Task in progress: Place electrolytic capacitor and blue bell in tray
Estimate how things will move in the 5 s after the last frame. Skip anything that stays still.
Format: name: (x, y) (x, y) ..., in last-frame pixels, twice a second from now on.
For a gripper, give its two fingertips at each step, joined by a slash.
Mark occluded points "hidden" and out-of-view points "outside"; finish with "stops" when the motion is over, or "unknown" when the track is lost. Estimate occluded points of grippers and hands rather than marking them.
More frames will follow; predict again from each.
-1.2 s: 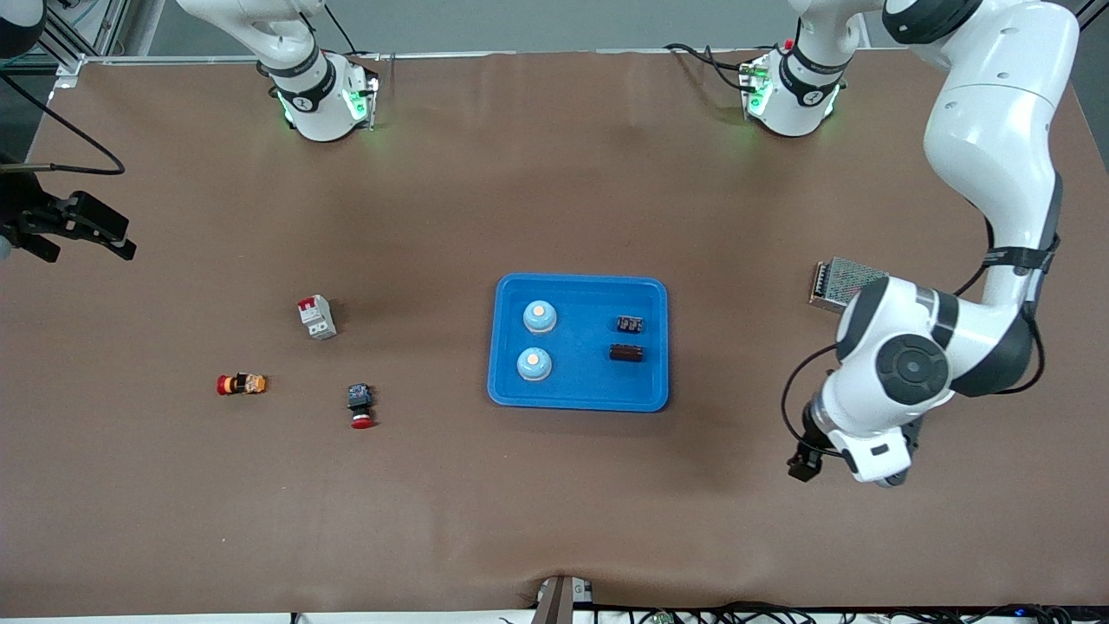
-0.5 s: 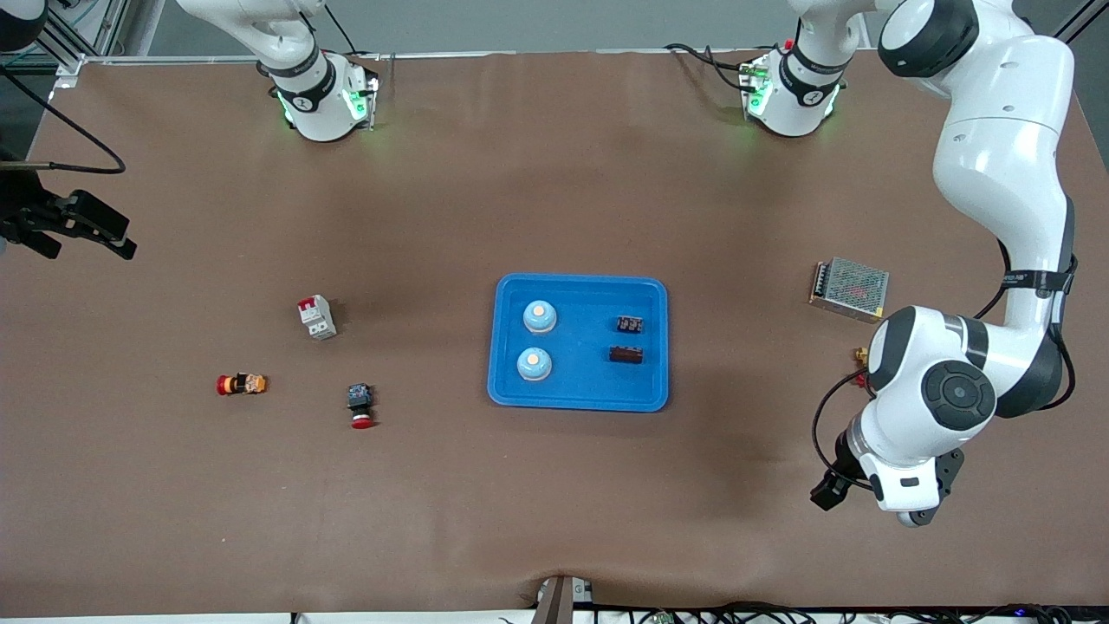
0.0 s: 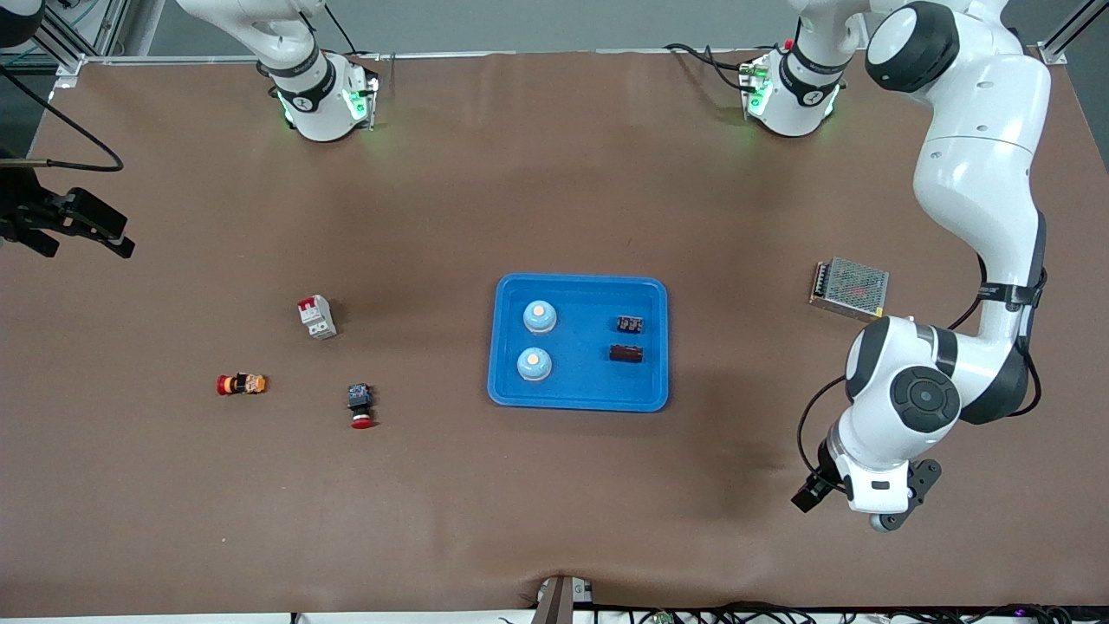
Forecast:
robot's left gripper: (802, 500)/(834, 463) (794, 491)/(831, 458) (838, 460)/(886, 434) (898, 381)/(966, 372) (941, 312)/(1016, 309) (981, 230)/(1065, 232) (974, 183)/(1056, 186) (968, 192)/(1048, 195) (976, 212)/(1053, 213) (976, 220)/(1054, 222) (972, 228)/(1049, 232)

